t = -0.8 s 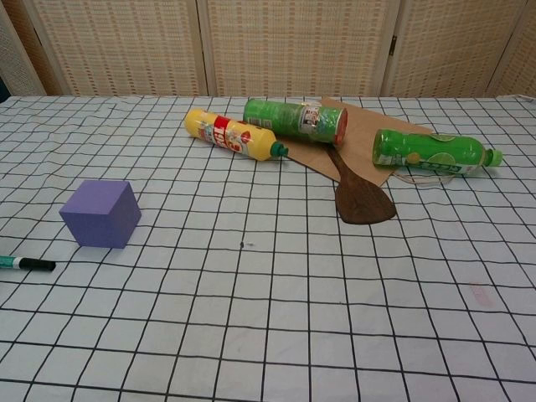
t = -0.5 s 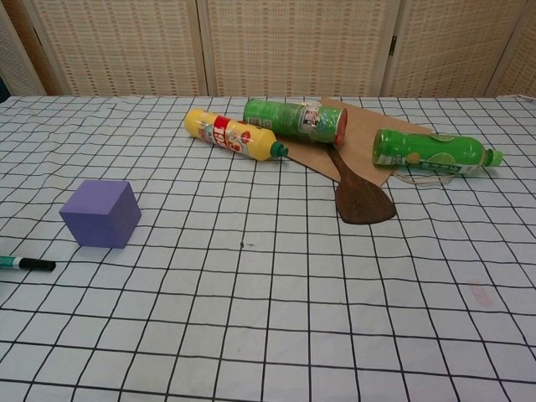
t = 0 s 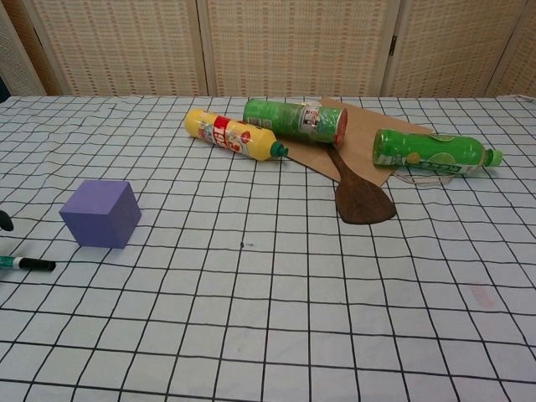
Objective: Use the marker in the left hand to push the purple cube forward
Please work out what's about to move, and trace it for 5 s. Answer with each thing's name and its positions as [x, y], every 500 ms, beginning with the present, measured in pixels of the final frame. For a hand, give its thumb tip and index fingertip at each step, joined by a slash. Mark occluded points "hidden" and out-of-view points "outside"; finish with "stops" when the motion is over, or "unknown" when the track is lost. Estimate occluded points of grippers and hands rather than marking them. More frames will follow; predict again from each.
purple cube: [100, 213] [100, 213] [100, 213] [100, 213] [101, 213] [112, 212] [162, 206] [199, 199] [228, 192] [265, 184] [291, 176]
green marker with black cap: [12, 263] [11, 264] [11, 258] [12, 224] [5, 201] [32, 206] [88, 200] [129, 197] [161, 191] [203, 186] [236, 182]
five-fingered robot hand: [0, 251]/[10, 229] [0, 261]/[4, 244] [0, 264]/[0, 248] [0, 240]/[0, 220] outside [23, 214]/[19, 198] [74, 208]/[70, 191] [113, 204]/[109, 188] [145, 198]/[140, 183] [186, 193]/[181, 178] [218, 188]/[213, 173]

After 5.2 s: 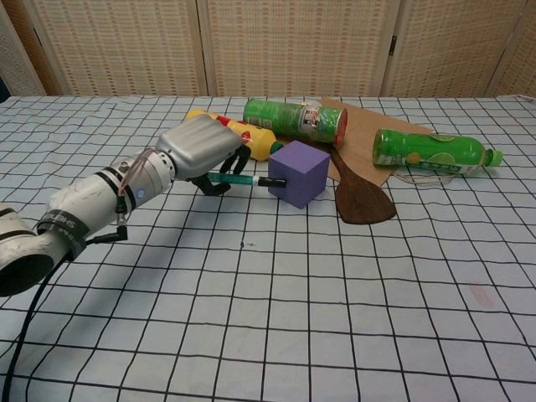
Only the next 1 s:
green marker with black cap: [246, 180] [226, 177] [120, 203]
five-fingered robot hand: [229, 186]/[223, 172] [209, 184]/[204, 170] [106, 212]/[98, 197]

